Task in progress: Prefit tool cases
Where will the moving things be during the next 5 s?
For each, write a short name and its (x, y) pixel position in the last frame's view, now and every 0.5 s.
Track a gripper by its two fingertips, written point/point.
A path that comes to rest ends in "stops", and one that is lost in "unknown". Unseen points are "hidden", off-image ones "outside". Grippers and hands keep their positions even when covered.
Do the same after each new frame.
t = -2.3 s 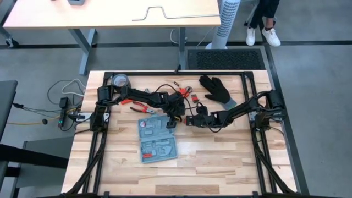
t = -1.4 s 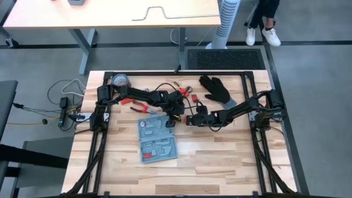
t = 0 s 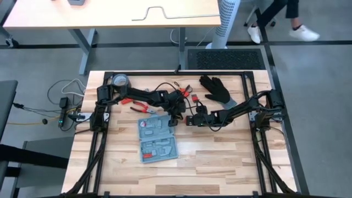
open blue tool case: (157, 139) (157, 139) (157, 139) (157, 139) (157, 139) (158, 139) (159, 139) (162, 136) (166, 132) (168, 132) (169, 132)
red bit holder: (147, 156) (147, 156) (147, 156) (147, 156) (148, 156) (149, 156) (151, 157) (155, 153) (159, 148) (161, 148) (162, 148)
left gripper: (183, 118)/(181, 115) (172, 126)/(171, 121) (161, 134)/(161, 127) (152, 149)/(152, 142) (149, 158)/(150, 152) (149, 158)/(150, 154) (151, 159)/(151, 155) (155, 155)/(155, 151) (159, 151)/(159, 146) (161, 150)/(161, 146) (163, 150)/(163, 146)
right gripper: (185, 124)/(186, 117) (186, 127)/(191, 114) (187, 130)/(196, 112) (188, 134)/(198, 111) (188, 136)/(197, 112) (188, 135)/(196, 111) (188, 135)/(196, 111) (182, 141)/(188, 117) (175, 148)/(178, 122) stops

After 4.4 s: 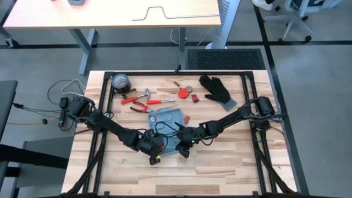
open blue tool case: (168, 132) (169, 132) (170, 132) (171, 132) (171, 132) (172, 132) (172, 132) (173, 132) (173, 132) (175, 136) (177, 141)
red bit holder: (161, 148) (162, 148) (166, 147) (160, 142) (152, 140) (148, 139) (144, 139) hidden hidden hidden hidden
red bit holder: (186, 120) (187, 120) (187, 119) (188, 119) (188, 119) (188, 118) (188, 118) hidden hidden hidden (193, 116)
left gripper: (161, 150)/(161, 146) (162, 150)/(162, 146) (166, 149)/(166, 144) (161, 144)/(160, 140) (154, 141)/(153, 137) (151, 141)/(149, 135) (148, 140)/(145, 134) (149, 140)/(146, 134) (154, 141)/(150, 134) (158, 147)/(156, 141) (161, 153)/(160, 149)
right gripper: (175, 148)/(175, 123) (176, 149)/(175, 123) (178, 149)/(176, 123) (178, 149)/(176, 123) (179, 149)/(176, 122) (179, 148)/(177, 122) (180, 148)/(178, 121) (187, 144)/(184, 119) (198, 138)/(194, 116) (198, 146)/(193, 123) (196, 156)/(190, 132)

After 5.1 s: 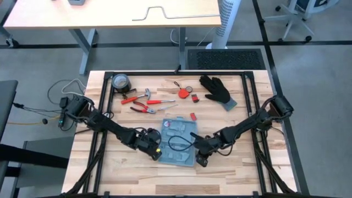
left gripper: (161, 153)/(160, 149) (159, 155)/(159, 150) (151, 139)/(143, 128) (148, 138)/(142, 127) (145, 136)/(140, 125) (141, 134)/(139, 124) (145, 129)/(144, 122) (150, 124)/(148, 120) (147, 125)/(145, 119) (143, 129)/(139, 119) (142, 131)/(138, 122)
right gripper: (196, 157)/(191, 133) (194, 148)/(189, 124) (206, 135)/(210, 108) (203, 129)/(206, 104) (200, 123)/(203, 99) (197, 117)/(200, 95) (199, 113)/(202, 95) (201, 108)/(204, 96) (199, 119)/(204, 104) (193, 130)/(201, 111) (191, 124)/(199, 109)

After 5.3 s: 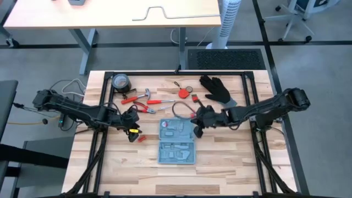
left gripper: (142, 133)/(138, 123) (142, 136)/(139, 127) (143, 139)/(140, 131) (144, 142)/(140, 135) (142, 140)/(141, 136) (141, 139)/(140, 134) (146, 142)/(145, 137) (159, 145)/(157, 141) (166, 150)/(165, 146) (166, 155)/(166, 151) (166, 155)/(166, 151)
right gripper: (190, 121)/(197, 108) (190, 120)/(198, 109) (190, 119)/(198, 109) (190, 118)/(198, 109) (190, 118)/(198, 109) (190, 119)/(199, 109) (191, 119)/(199, 109) (193, 119)/(201, 109) (198, 120)/(205, 110) (205, 121)/(209, 112) (206, 123)/(210, 114)

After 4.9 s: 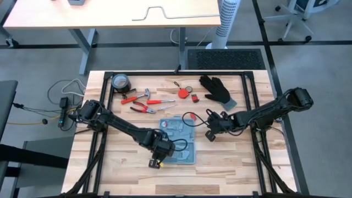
left gripper: (166, 155)/(166, 150) (166, 157)/(166, 152) (166, 157)/(166, 153) (166, 158)/(166, 154) (165, 159)/(165, 154) (166, 159)/(166, 153) (166, 154)/(165, 147) (163, 148)/(161, 141) (155, 153)/(154, 147) stops
right gripper: (206, 124)/(210, 114) (205, 122)/(210, 113) (205, 123)/(209, 113) (204, 124)/(209, 114) (203, 124)/(208, 114) (203, 124)/(208, 114) (198, 127)/(208, 112) (188, 135)/(202, 114) (171, 152)/(176, 133) (163, 161)/(160, 138) (163, 159)/(159, 136)

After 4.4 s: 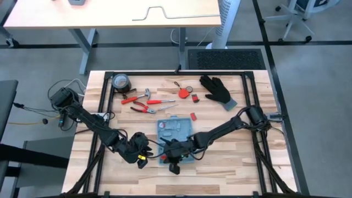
open blue tool case: (175, 140) (175, 140) (175, 140) (175, 139) (175, 139) (175, 138) (175, 137) (175, 137) (175, 135) (176, 131) (178, 128)
left gripper: (153, 155)/(152, 149) (154, 155)/(153, 149) (155, 155)/(154, 150) (156, 156)/(155, 150) (161, 156)/(160, 152) (162, 156)/(160, 152) (162, 155)/(160, 152) (162, 155)/(160, 151) (162, 152)/(160, 148) (163, 147)/(160, 143) (163, 142)/(161, 139)
right gripper: (163, 162)/(161, 138) (163, 160)/(159, 136) (163, 157)/(158, 134) (162, 155)/(157, 132) (162, 155)/(157, 131) (162, 153)/(157, 128) (162, 151)/(157, 127) (161, 151)/(156, 126) (161, 148)/(156, 124) (162, 144)/(158, 120) (163, 140)/(159, 116)

